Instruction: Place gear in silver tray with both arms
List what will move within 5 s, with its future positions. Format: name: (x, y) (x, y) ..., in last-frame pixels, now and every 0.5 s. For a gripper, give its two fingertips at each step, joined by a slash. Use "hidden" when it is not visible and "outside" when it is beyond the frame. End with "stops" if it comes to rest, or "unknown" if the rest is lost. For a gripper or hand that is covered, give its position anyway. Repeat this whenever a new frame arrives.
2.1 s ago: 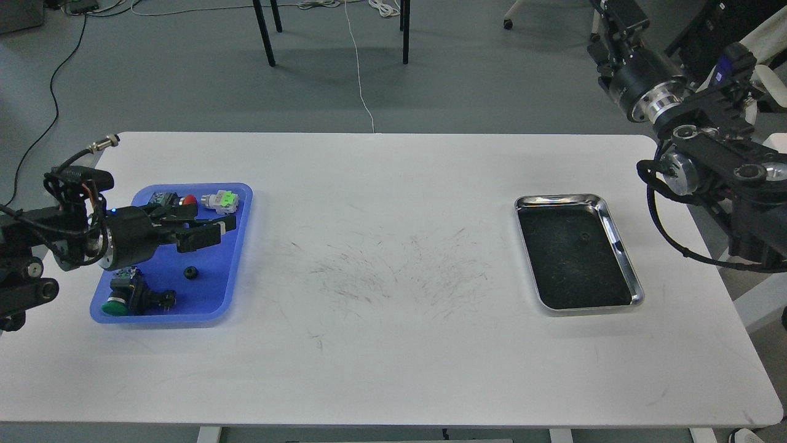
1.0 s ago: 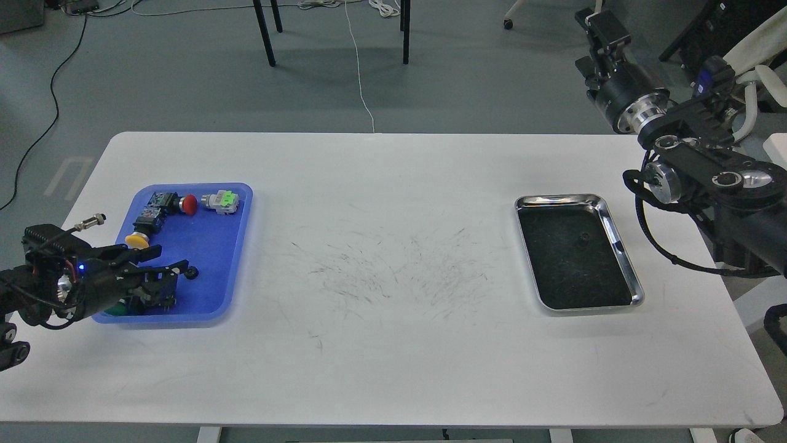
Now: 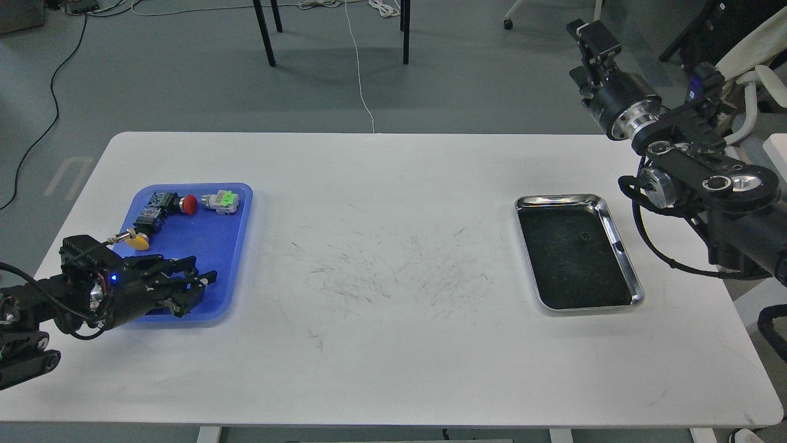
small black gear: hidden hidden (184, 272) (181, 259) (175, 233) (186, 197) (270, 110) (396, 174) (442, 244) (446, 256) (453, 264)
robot's left gripper: (216, 274)/(196, 261) (207, 271)/(187, 259) (195, 279)/(175, 267) (195, 272)/(181, 264) (200, 268)/(196, 266) (174, 191)/(170, 189) (277, 105)/(274, 104) (432, 185)/(431, 184) (441, 242)/(439, 241) (444, 252)/(442, 251) (456, 263)/(451, 261)
robot's right gripper: (574, 26)/(576, 69) (570, 29)/(571, 71) (569, 35)/(571, 77) (569, 35)/(572, 77) (569, 36)/(571, 78) (568, 40)/(571, 81) (568, 36)/(570, 77) (569, 33)/(573, 74) (569, 36)/(576, 76) (565, 35)/(573, 75) (561, 38)/(570, 77)

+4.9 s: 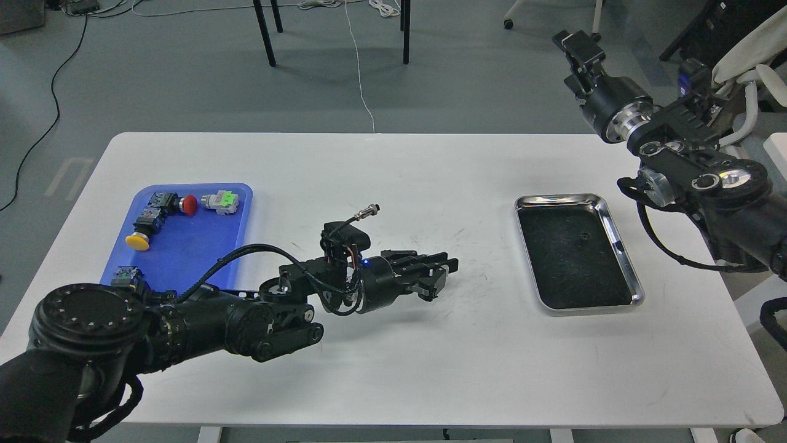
robot's left gripper: (455, 262)/(451, 260) (462, 264)/(446, 256) (465, 254)/(446, 246) (422, 115)/(404, 127) outside/(216, 30) (161, 5)/(180, 51) (182, 50)/(208, 101) (161, 49)/(188, 104) (209, 84)/(230, 136) (204, 84)/(227, 135) (192, 83)/(218, 133)
robot's right gripper: (561, 38)/(570, 77) (561, 37)/(571, 76) (560, 38)/(570, 77) (531, 30)/(548, 66) (461, 94)/(494, 113) (432, 147)/(472, 139) (403, 198)/(437, 173) (410, 207)/(442, 179) (440, 228)/(464, 191) (463, 256)/(484, 223) (456, 268)/(472, 239)

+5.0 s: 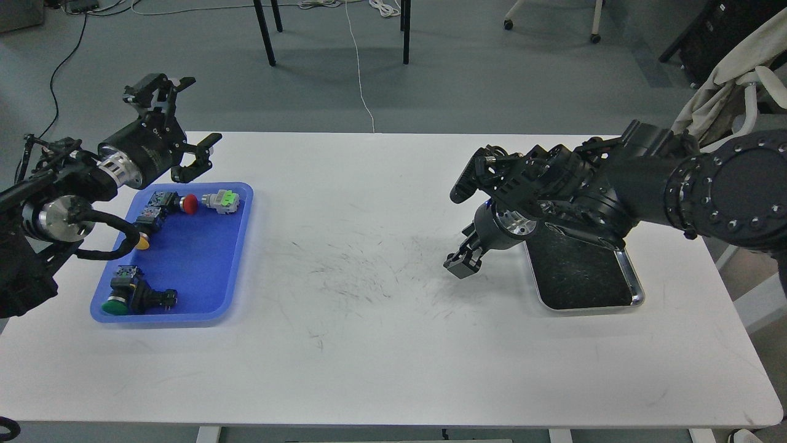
small black gear: (453, 260) (453, 260) hidden (453, 260) (453, 260) (455, 257) (444, 228) (519, 231) (564, 262) (564, 267) (559, 270)
robot's left gripper: (192, 82)/(218, 133) (188, 81)/(216, 131) (183, 79)/(211, 130) (178, 76)/(207, 127) (171, 76)/(201, 126) (161, 75)/(191, 126) (163, 80)/(192, 130) (169, 84)/(198, 134) (172, 89)/(200, 139) (173, 93)/(200, 142) (171, 97)/(199, 146)
robot's right gripper: (454, 268)/(471, 239) (463, 265)/(480, 239) (447, 267)/(465, 241) (449, 271)/(464, 249) (453, 265)/(461, 254) (459, 258)/(460, 257) (449, 227)/(449, 226) (525, 230)/(525, 230) (570, 264)/(570, 263) (567, 272)/(574, 266) (560, 272)/(576, 257)

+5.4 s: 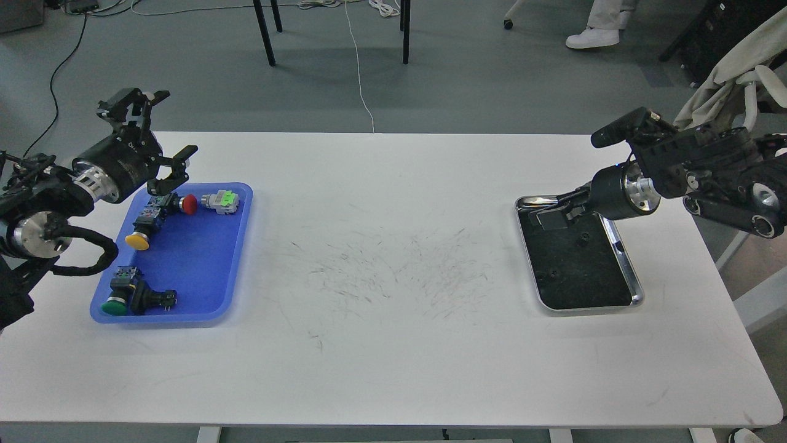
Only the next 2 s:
robot's left gripper: (167, 96)/(194, 145) (143, 82)/(172, 134) (93, 35)/(135, 90) (103, 37)/(143, 92) (123, 48)/(160, 101)
robot's right gripper: (538, 233)/(566, 215) (482, 65)/(514, 70) outside outside/(555, 22) (521, 18)/(516, 72)

